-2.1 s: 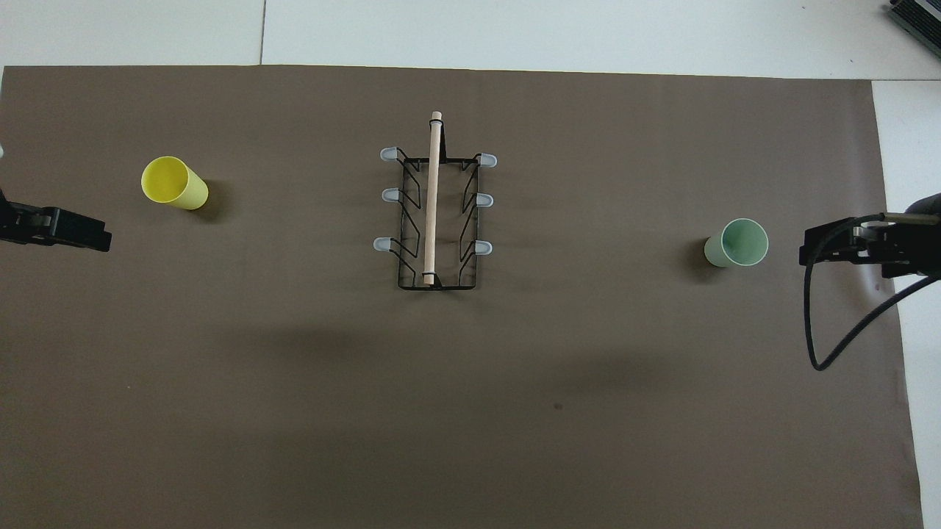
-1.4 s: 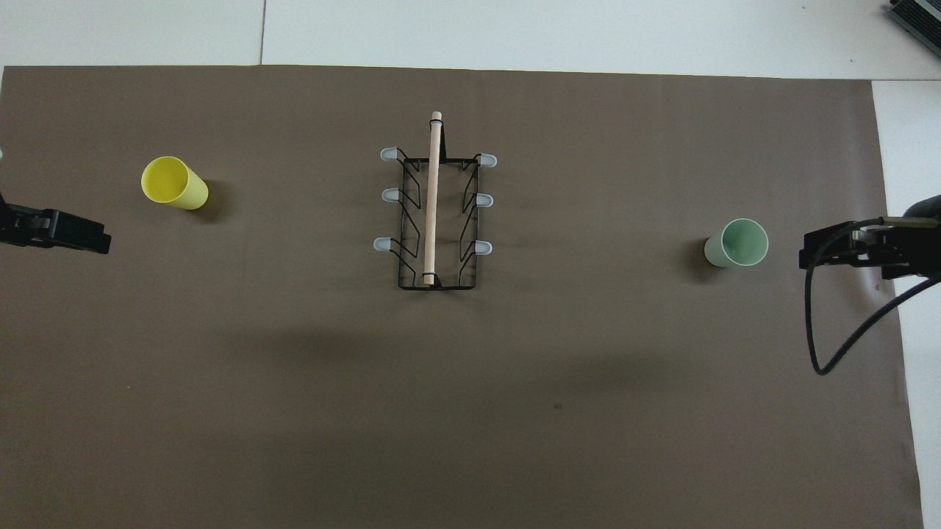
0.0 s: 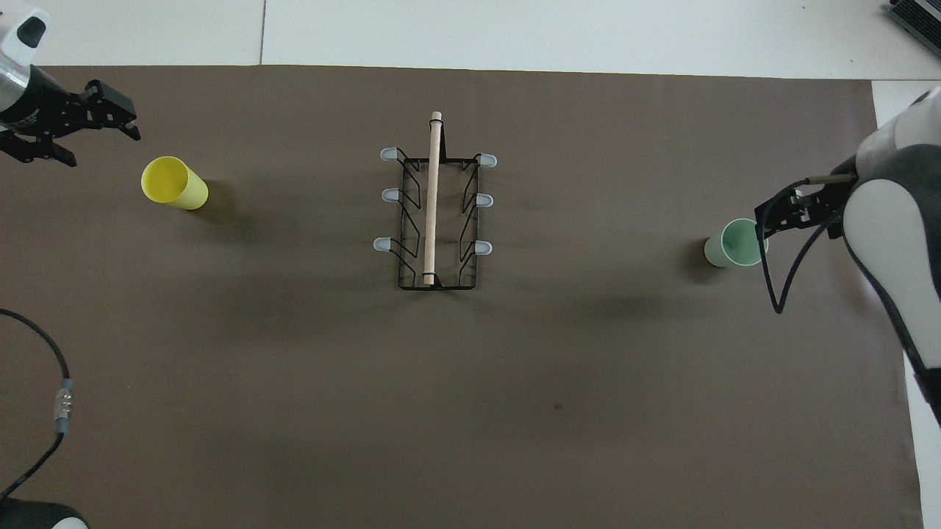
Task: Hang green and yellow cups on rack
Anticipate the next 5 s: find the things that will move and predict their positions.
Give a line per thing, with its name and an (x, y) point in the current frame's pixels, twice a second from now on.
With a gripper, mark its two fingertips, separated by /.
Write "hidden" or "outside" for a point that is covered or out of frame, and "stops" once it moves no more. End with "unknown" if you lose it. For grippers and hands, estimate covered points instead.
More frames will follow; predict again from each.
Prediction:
yellow cup: (175, 182) (175, 182) (176, 183) (178, 184) (178, 184) (185, 179) (184, 169) (171, 156) (164, 167) (191, 189) (234, 198)
robot's left gripper: (134, 134)/(78, 161) (135, 117)/(99, 159) (142, 135)/(136, 186) (158, 165)/(169, 212) (173, 169)/(193, 211) (186, 162)/(209, 204) (191, 150)/(208, 184) (174, 125)/(189, 167) (171, 136)/(168, 183) (210, 164)/(189, 208) (271, 178)/(239, 212)
robot's right gripper: (800, 206)/(740, 218) (737, 186)/(702, 228) (698, 192)/(691, 243) (698, 217)/(705, 268) (708, 222)/(722, 272) (720, 223)/(734, 272) (733, 227)/(743, 263) (741, 222)/(745, 257) (700, 214)/(691, 250) (649, 197)/(630, 232) (613, 174)/(591, 208)

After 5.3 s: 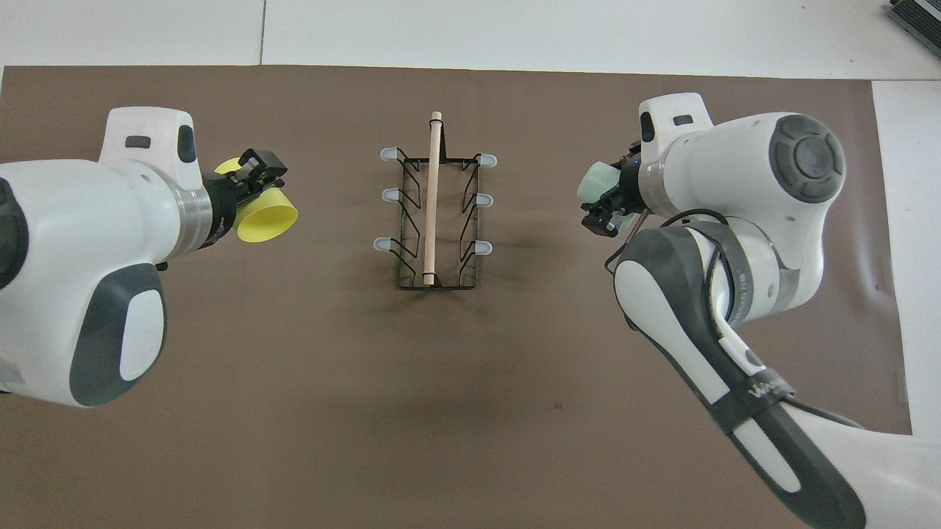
yellow cup: (257, 203) (311, 197) (326, 198) (339, 211) (361, 229) (388, 245) hidden (388, 248) stops
pale green cup: (607, 190) (593, 170) (595, 180) (580, 202) (538, 213) (515, 216) (500, 220) (489, 225) (481, 232) (479, 242) (475, 248)
robot's left gripper: (299, 170)/(265, 199) (324, 178)/(287, 204) (350, 183)/(318, 211) (356, 189)/(324, 217) (376, 206)/(344, 233) (392, 213)/(350, 248) (388, 194)/(337, 228) (347, 190)/(285, 207) (280, 188)/(213, 193) (184, 220)/(114, 217) (131, 238)/(53, 231)
robot's right gripper: (606, 161)/(582, 195) (586, 156)/(564, 190) (585, 168)/(564, 201) (569, 175)/(548, 208) (532, 184)/(508, 216) (511, 189)/(487, 219) (497, 192)/(474, 224) (486, 196)/(463, 229) (477, 204)/(454, 237) (471, 214)/(449, 246) (482, 209)/(450, 254)

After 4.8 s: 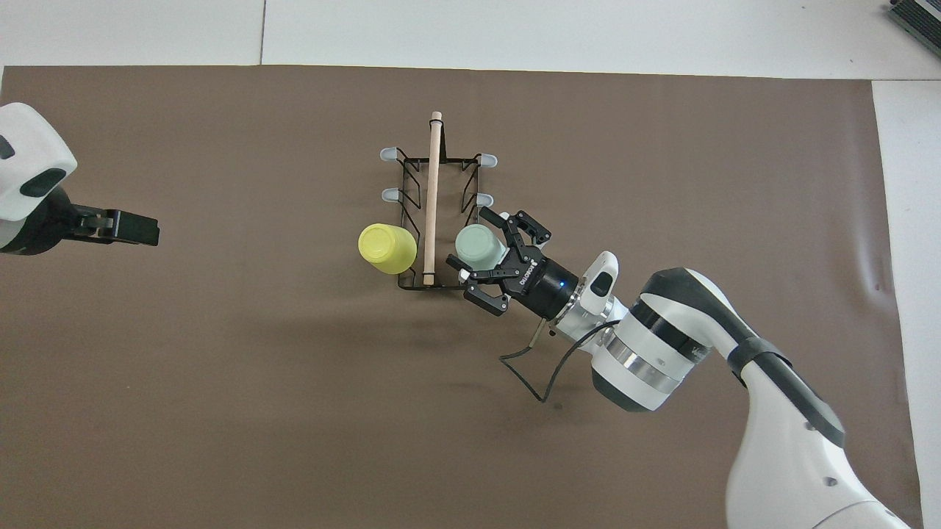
robot's left gripper: (149, 235)/(74, 230) (105, 237)/(24, 231) (109, 262)/(30, 255) (116, 264)/(38, 255) (98, 262)/(18, 256) stops
robot's right gripper: (479, 211)/(449, 255) (491, 200)/(457, 245) (562, 166)/(524, 217) (632, 147)/(604, 206) (686, 160)/(673, 220) (719, 173)/(699, 228) (752, 183)/(710, 227) (738, 207)/(679, 236) (783, 224)/(708, 233) (892, 244)/(813, 240) (909, 258)/(830, 252)

